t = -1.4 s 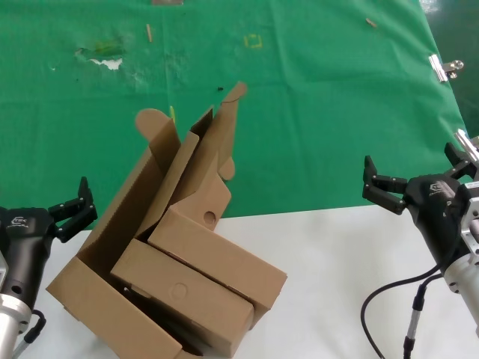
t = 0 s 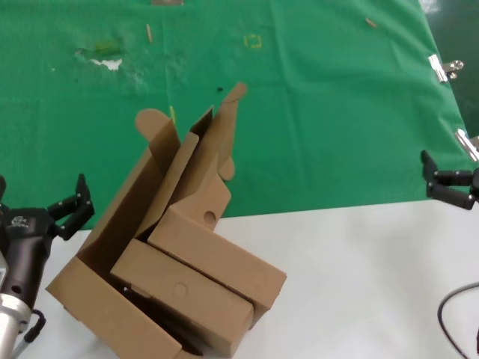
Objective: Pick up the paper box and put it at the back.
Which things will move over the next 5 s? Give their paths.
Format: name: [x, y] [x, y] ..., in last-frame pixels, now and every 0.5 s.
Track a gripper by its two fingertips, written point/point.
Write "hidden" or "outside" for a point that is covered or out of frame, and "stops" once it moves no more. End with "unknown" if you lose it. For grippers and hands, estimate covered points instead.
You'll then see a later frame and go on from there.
brown cardboard box with open lid: [215, 218] [215, 218] [215, 218] [215, 218] [212, 212] [228, 193] [299, 155] [375, 110] [404, 81] [366, 118] [351, 108]
robot's left gripper: outside/[78, 180] [10, 176]/[68, 175] [28, 172]/[53, 172] [36, 171]/[45, 171] stops
robot's right gripper: [426, 159]/outside [366, 287]/[407, 219] [303, 325]/[328, 251] [285, 345]/[303, 273] [263, 326]/[275, 279] [261, 307]/[265, 289] [268, 275]/[270, 269] [339, 185]/[341, 182] [398, 160]/[400, 157] [416, 201]/[415, 198] [372, 205]/[372, 201]

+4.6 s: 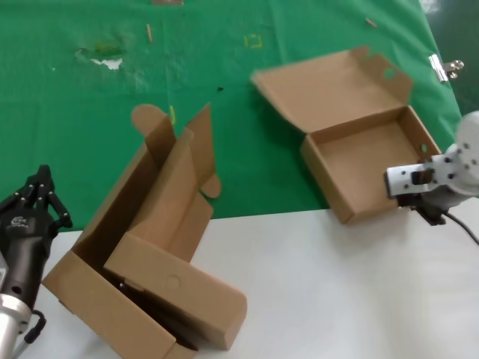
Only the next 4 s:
brown cardboard box with open lid: [353, 132] [350, 102] [329, 113] [329, 119] stops
robot's left gripper: [38, 171]/[43, 171] [38, 171]/[43, 171] [38, 171]/[43, 171] [38, 171]/[43, 171] [38, 171]/[43, 171] [38, 171]/[43, 171] [35, 171]/[46, 171] [26, 173]/[55, 172] [5, 178]/[71, 177]
robot's right gripper: [410, 208]/[409, 204] [366, 201]/[365, 198] [356, 185]/[355, 182] [354, 200]/[352, 191] [345, 179]/[338, 147] [328, 88]/[339, 22] [309, 94]/[338, 10] [291, 102]/[336, 25] [293, 109]/[354, 48]

